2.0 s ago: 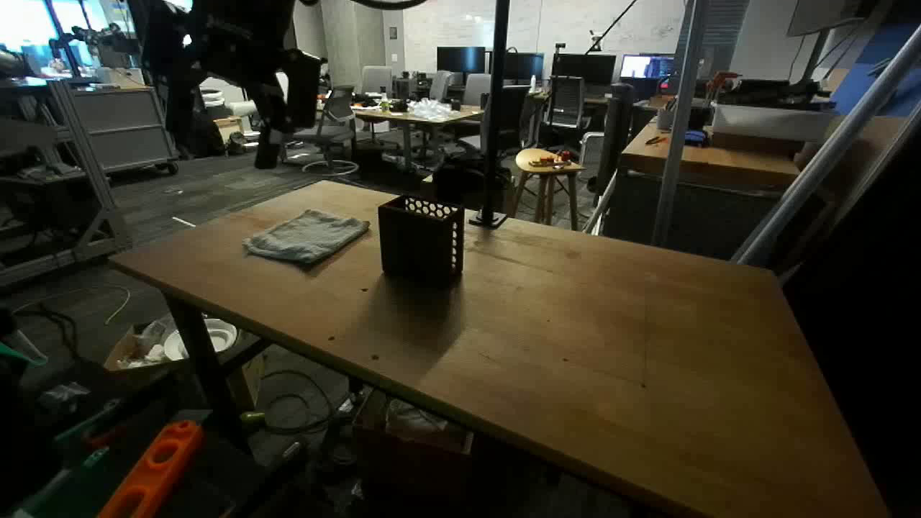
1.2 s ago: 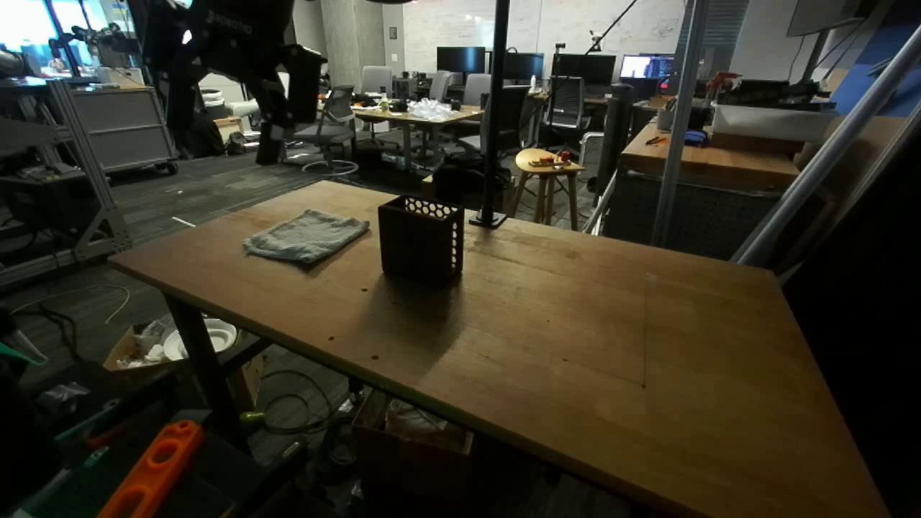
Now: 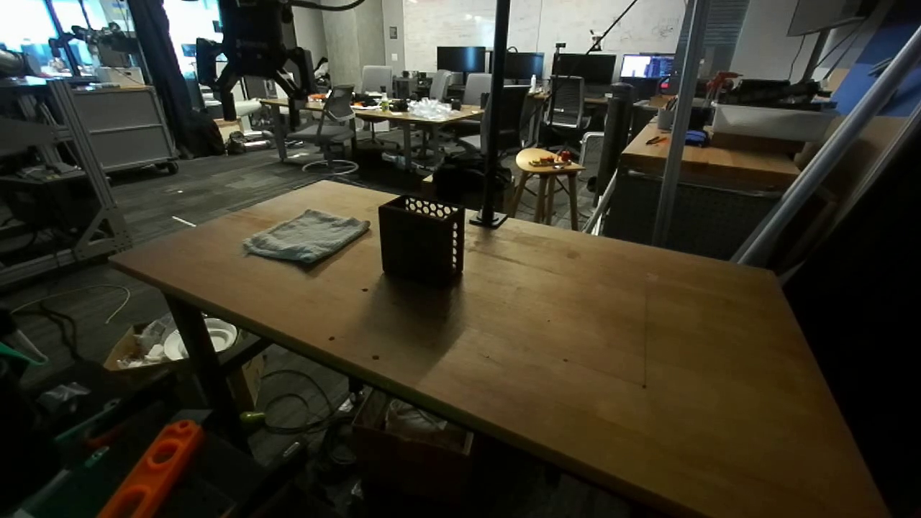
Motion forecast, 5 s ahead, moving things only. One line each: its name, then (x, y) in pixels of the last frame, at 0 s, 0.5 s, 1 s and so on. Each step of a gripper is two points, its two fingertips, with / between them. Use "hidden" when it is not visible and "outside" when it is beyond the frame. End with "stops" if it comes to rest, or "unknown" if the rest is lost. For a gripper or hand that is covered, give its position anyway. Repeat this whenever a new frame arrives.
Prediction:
light blue cloth: (307, 236) (307, 236) (307, 236) (307, 236) (307, 236) (304, 237) (293, 236) (274, 231) (262, 215) (290, 188) (354, 171)
gripper: (294, 128)/(234, 123) (331, 129)/(280, 131) (345, 148)/(300, 151) (337, 175)/(294, 178) (330, 198)/(290, 203) (329, 231)/(291, 237) (310, 242)/(285, 246) (278, 216)/(270, 217) (263, 193)/(255, 194) (288, 166)/(280, 166) (364, 149)/(355, 149)

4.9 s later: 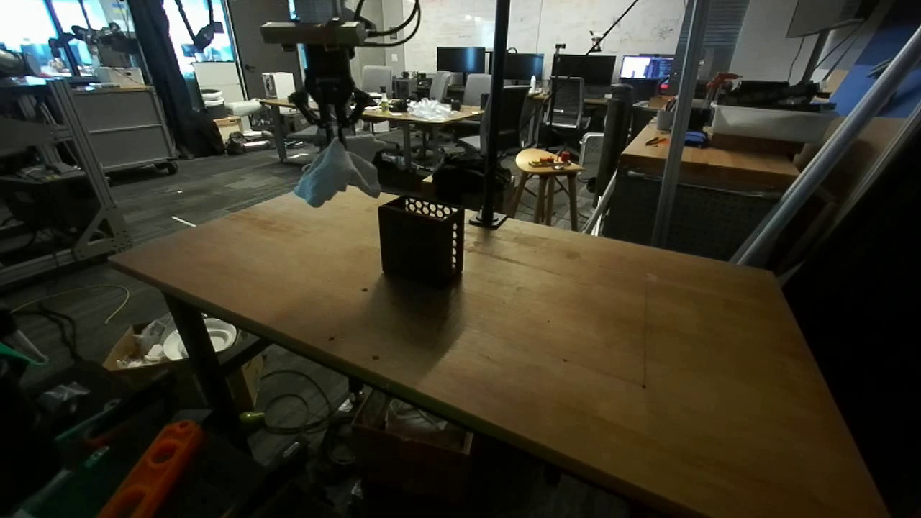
light blue cloth: (335, 173) (402, 167) (416, 176) (424, 197) (415, 218) (407, 223) (396, 228) stops
black perforated container: (422, 240) (422, 240) (422, 240) (422, 240) (422, 240) (418, 241) (402, 243) stops
gripper: (341, 152)/(333, 152) (413, 147)/(404, 148) (423, 156)/(414, 156) (434, 178)/(425, 177) (426, 210)/(418, 208) (420, 222)/(411, 220) (395, 253)/(387, 250) (395, 252)/(388, 250) (425, 225)/(395, 220) (438, 193)/(388, 188) (424, 222)/(378, 212)

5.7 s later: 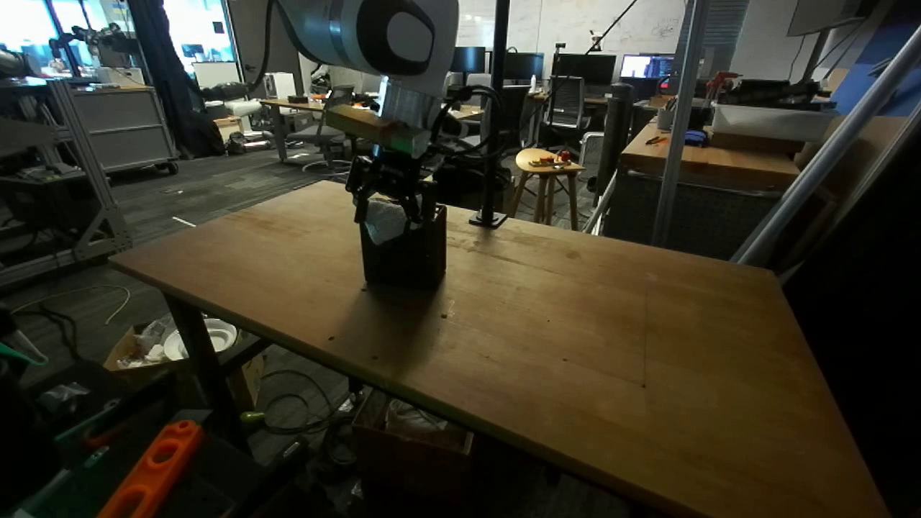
light blue cloth: (397, 232) (397, 232) (398, 232) (399, 230) (400, 221) (399, 211) (399, 209) (400, 206) (401, 211) (403, 225) (403, 235)
gripper: (405, 246)/(361, 228) (401, 248)/(360, 225) (386, 251)/(360, 236) (374, 242)/(371, 240) (388, 216)/(382, 214) (385, 195)/(378, 193) (389, 194)/(383, 193) (403, 187)/(396, 186) (406, 195)/(399, 194) (405, 212)/(399, 212) (404, 231)/(398, 230)

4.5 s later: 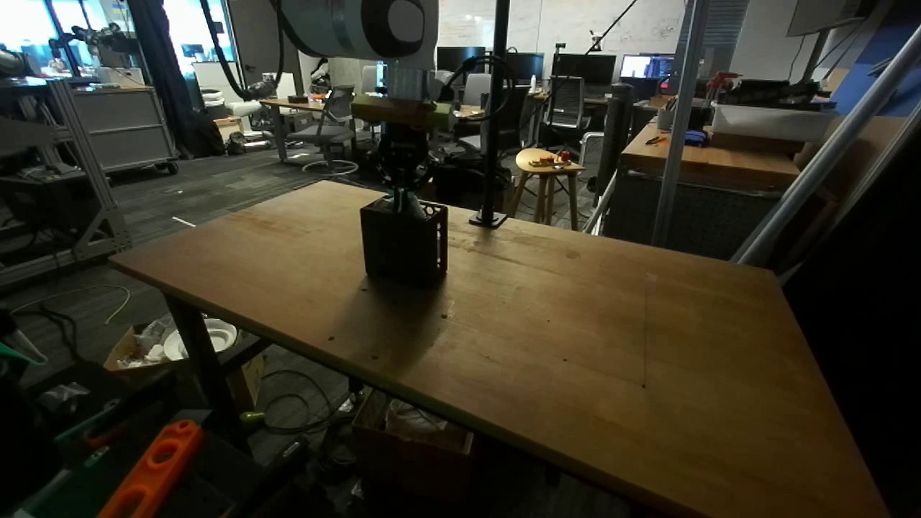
light blue cloth: (403, 226) (403, 235) (403, 245) hidden hidden hidden hidden hidden hidden hidden hidden
gripper: (405, 214)/(399, 213) (404, 232)/(398, 231) (402, 245)/(396, 244) (398, 253)/(392, 251) (396, 252)/(387, 249) (405, 231)/(374, 225) (410, 208)/(364, 200) (406, 207)/(367, 200) (410, 208)/(370, 201) (398, 208)/(386, 206) (393, 212)/(389, 212)

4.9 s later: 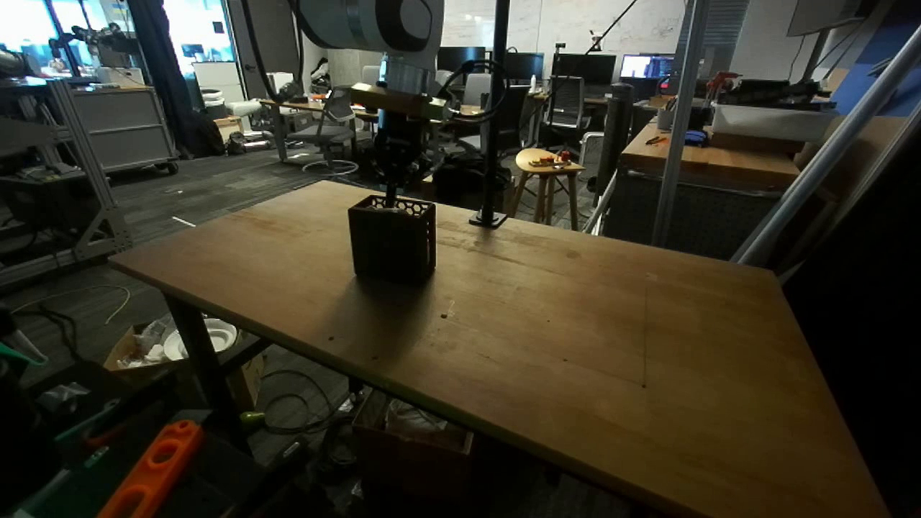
gripper: (393, 211)/(390, 210) (394, 213)/(390, 212) (399, 223)/(394, 223) (389, 243)/(386, 242) (387, 247)/(384, 246) (402, 223)/(394, 221) (415, 206)/(392, 201) (415, 215)/(391, 210) (417, 228)/(394, 223) stops

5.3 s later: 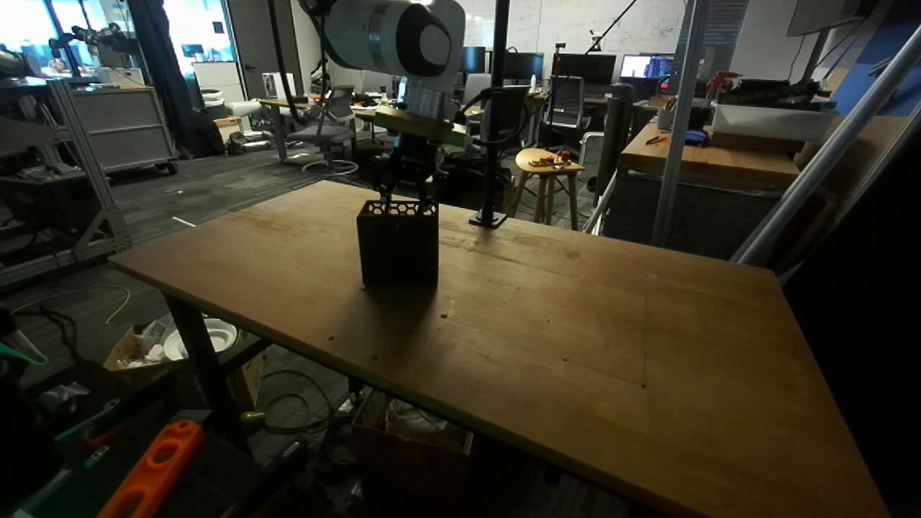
light blue cloth: hidden hidden hidden hidden hidden hidden hidden hidden (398, 233) (399, 213) (400, 190)
gripper: (417, 228)/(388, 221) (404, 229)/(376, 222) (403, 233)/(375, 226) (401, 241)/(373, 234) (389, 253)/(377, 249) (385, 258)/(379, 256) (390, 250)/(384, 248) (402, 233)/(396, 232) (403, 220)/(396, 219) (408, 196)/(402, 196) (416, 154)/(410, 155)

